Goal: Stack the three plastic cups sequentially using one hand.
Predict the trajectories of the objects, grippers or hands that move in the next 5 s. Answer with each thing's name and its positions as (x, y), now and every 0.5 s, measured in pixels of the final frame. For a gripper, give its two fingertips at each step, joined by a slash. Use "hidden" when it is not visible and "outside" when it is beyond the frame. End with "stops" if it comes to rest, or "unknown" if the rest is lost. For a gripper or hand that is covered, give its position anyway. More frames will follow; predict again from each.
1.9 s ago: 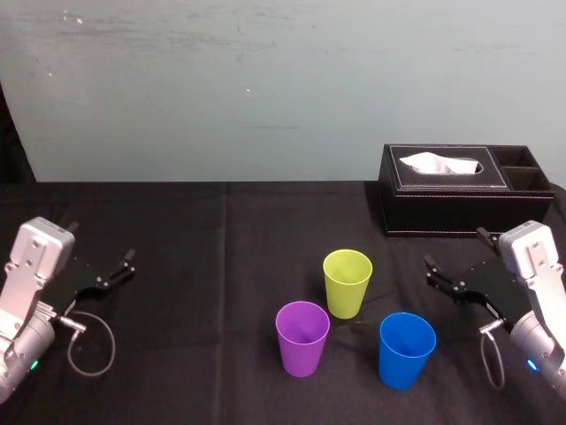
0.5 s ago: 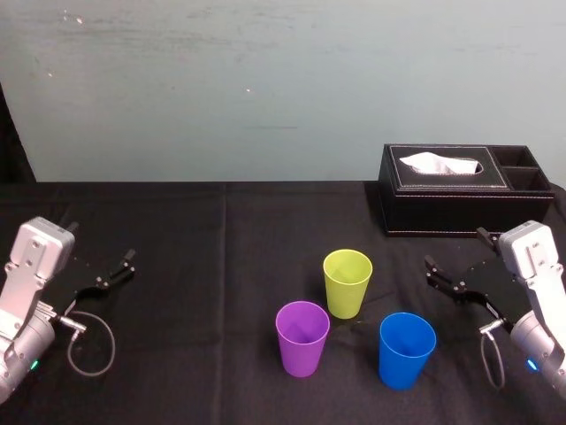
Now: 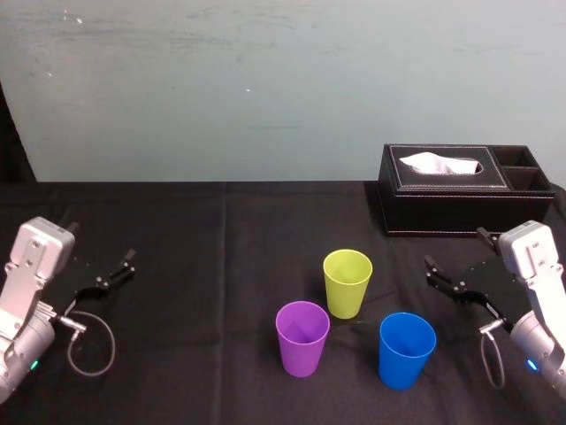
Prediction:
robot's right gripper: (429, 256)/(477, 232) (429, 256)/(477, 232) (429, 256)/(477, 232) (429, 256)/(477, 232) (431, 245)/(480, 221) (444, 258)/(496, 233) (472, 319)/(522, 291) (475, 383)/(521, 351) (442, 400)/(486, 364) (422, 400)/(465, 365) (407, 392)/(450, 360)

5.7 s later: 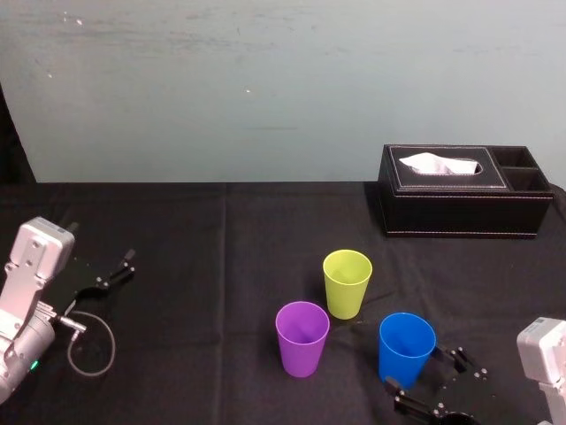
blue plastic cup: (406, 349) (404, 348) (406, 347) (406, 347) (406, 347) (405, 332) (404, 316) (395, 272) (378, 242) (362, 232) (354, 233)
robot's right gripper: (387, 378)/(430, 347) (379, 366)/(422, 337) (377, 359)/(420, 331) (376, 352)/(419, 325) (374, 353)/(417, 327) (378, 349)/(412, 329) (380, 325)/(411, 306) (369, 270)/(401, 250) (352, 239)/(383, 220) (337, 232)/(368, 215) (330, 234)/(360, 216)

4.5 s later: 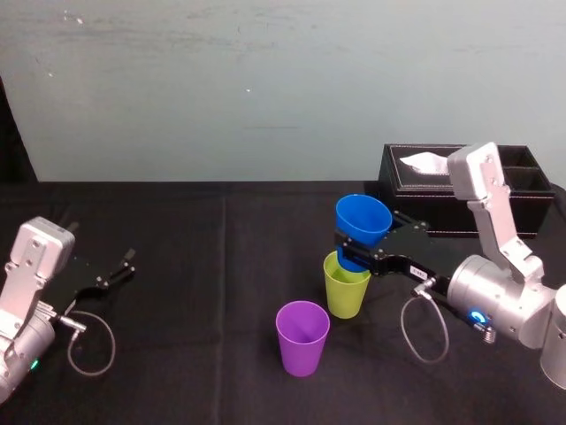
blue plastic cup: (362, 232) (354, 233) (351, 238) (351, 243) (351, 245) (351, 251) (348, 276) stops
robot's right gripper: (337, 232)/(368, 215) (330, 234)/(360, 216) (328, 239)/(358, 222) (329, 245)/(358, 228) (329, 246)/(358, 229) (327, 247)/(361, 227) (324, 249)/(364, 226) (322, 242)/(363, 218) (333, 261)/(375, 233) (347, 325)/(386, 291) (344, 377)/(382, 339)

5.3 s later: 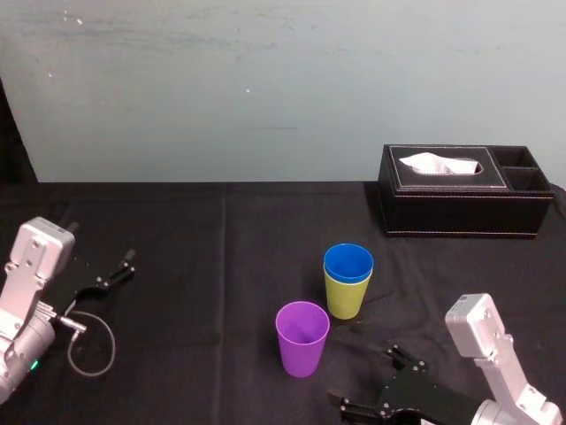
purple plastic cup: (302, 337) (302, 337) (302, 337) (301, 337) (298, 336) (300, 336) (302, 336) (302, 336) (301, 336) (299, 334) (308, 286)
robot's right gripper: (330, 390)/(366, 352) (306, 386)/(342, 348) (294, 380)/(331, 344) (288, 375)/(326, 339) (283, 371)/(321, 335) (288, 365)/(327, 330) (284, 356)/(324, 323) (275, 353)/(314, 321) (276, 353)/(314, 322) (282, 343)/(311, 320) (289, 297)/(319, 274)

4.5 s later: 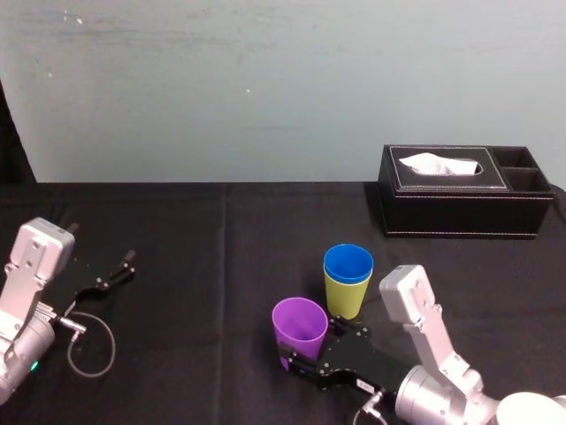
purple plastic cup: (299, 334) (308, 286) (331, 259) (355, 233) (354, 234) (354, 235) (354, 237) (352, 239) (351, 243) (351, 252) (348, 270)
robot's right gripper: (282, 343)/(311, 320) (289, 297)/(319, 274) (313, 246)/(344, 227) (335, 239)/(366, 222) (335, 240)/(365, 223) (336, 240)/(366, 223) (335, 240)/(365, 224) (334, 243)/(364, 227) (333, 247)/(362, 231) (329, 249)/(366, 229) (328, 250)/(369, 228)

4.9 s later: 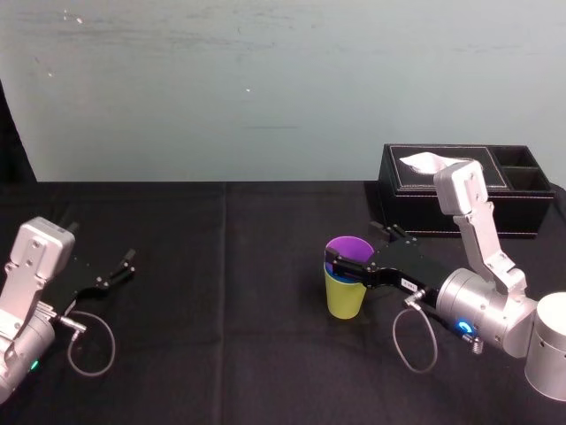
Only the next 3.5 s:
robot's right gripper: (328, 250)/(369, 228) (339, 235)/(383, 213) (414, 262)/(466, 252) (431, 281)/(484, 273) stops

